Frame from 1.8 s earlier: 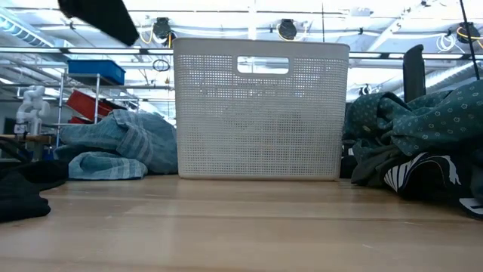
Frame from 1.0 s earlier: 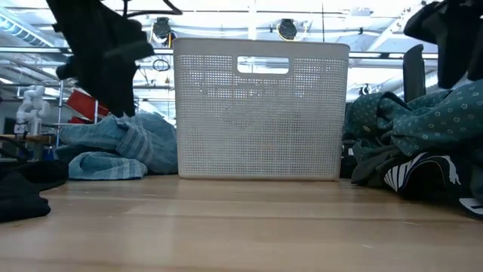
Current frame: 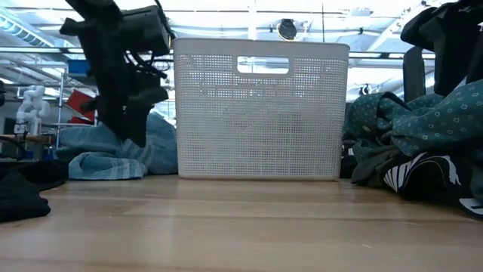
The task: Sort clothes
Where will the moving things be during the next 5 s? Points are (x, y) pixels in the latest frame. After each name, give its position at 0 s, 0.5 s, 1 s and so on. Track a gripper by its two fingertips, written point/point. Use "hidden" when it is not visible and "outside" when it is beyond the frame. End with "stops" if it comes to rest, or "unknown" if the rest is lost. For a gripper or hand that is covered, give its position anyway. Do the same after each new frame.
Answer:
blue striped shirt: (125, 149) (125, 148) (136, 113) (143, 76) (102, 85) (91, 91) (81, 94) (81, 94) (83, 95) stops
white perforated basket: (260, 109) (260, 109) (260, 109) (270, 107) (279, 102) (271, 103) (252, 104) (233, 108) (219, 113) stops
left gripper: (134, 145)/(143, 147) (139, 136)/(144, 138) (149, 9)/(155, 9) outside outside outside outside outside outside outside outside
right gripper: (441, 101)/(466, 92) (441, 101)/(468, 92) (446, 104)/(472, 94) (438, 86)/(470, 78) outside (279, 36)/(281, 48) (270, 46)/(275, 57) (288, 72)/(293, 78) (313, 89)/(317, 93) (276, 49)/(280, 54) (269, 55)/(273, 59)

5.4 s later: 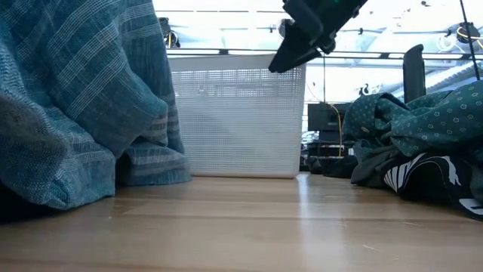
blue striped shirt: (87, 98) (87, 98) (88, 98) (88, 97) (91, 94) (93, 90) (157, 80) (322, 75) (210, 104) (174, 114) (177, 134)
right gripper: (269, 69)/(274, 73) (272, 79)/(281, 86) (263, 13)/(266, 17) (180, 0)/(185, 2) outside outside outside outside outside outside outside

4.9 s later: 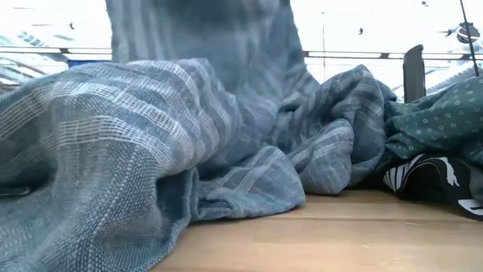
blue striped shirt: (177, 132) (177, 144) (179, 147) (180, 151) (181, 155) (193, 155) (194, 132) (217, 102) (251, 110) (253, 114) (253, 115)
left gripper: outside (71, 18)/(77, 14) (135, 58)/(143, 51) (198, 99)/(208, 89) (262, 139)/(274, 127) (252, 181)/(260, 174) (233, 131)/(240, 127) outside outside outside outside
right gripper: outside (253, 41)/(257, 46) (259, 43)/(263, 48) (264, 46)/(269, 51) (270, 48)/(275, 53) (270, 48)/(275, 53) (283, 35)/(288, 40) outside outside outside outside

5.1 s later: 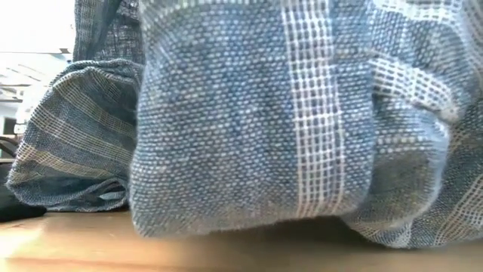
blue striped shirt: (253, 115) (255, 116) (248, 107) (241, 98) (221, 94) (194, 94) (198, 87) (173, 88) (191, 92) (221, 108) (217, 132)

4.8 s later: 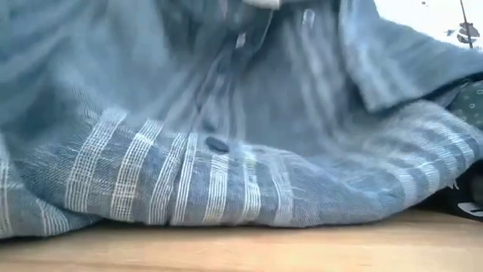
blue striped shirt: (219, 125) (215, 144) (215, 157) (215, 159) (208, 160) (192, 159) (189, 140) (143, 132) (136, 147) (245, 153) (235, 138)
black garment: hidden hidden hidden hidden hidden hidden hidden hidden hidden (102, 195) (86, 196)
left gripper: outside outside (125, 71)/(132, 66) (156, 49)/(163, 46) outside outside outside outside outside outside outside
right gripper: outside (315, 47)/(321, 50) (320, 117)/(328, 119) (321, 125)/(336, 128) (312, 153)/(329, 156) (311, 147)/(318, 150) (294, 42)/(302, 44) (125, 34)/(132, 36) (134, 121)/(143, 124) (245, 144)/(254, 144) (226, 84)/(242, 84)

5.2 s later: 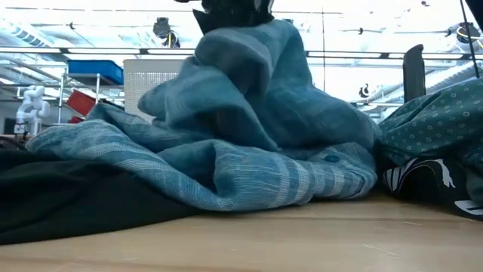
blue striped shirt: (230, 132) (230, 136) (226, 136) (226, 149) (233, 141) (241, 128) (247, 118) (253, 110) (253, 110) (257, 110) (269, 97)
black garment: (79, 196) (79, 196) (79, 196) (79, 196) (94, 190) (113, 183) (132, 174) (151, 162) (151, 165) (132, 157) (126, 168)
left gripper: outside outside outside outside outside outside outside (63, 53)/(72, 48) (87, 201)/(104, 192) (32, 196)/(44, 193) outside
right gripper: (219, 60)/(238, 60) (210, 68)/(241, 64) (168, 79)/(208, 70) (155, 151)/(189, 141) (168, 145)/(193, 137) (188, 119)/(203, 115) (206, 91)/(215, 90) (223, 60)/(230, 59) (220, 60)/(227, 59) (228, 73)/(235, 71) (256, 36)/(264, 35)

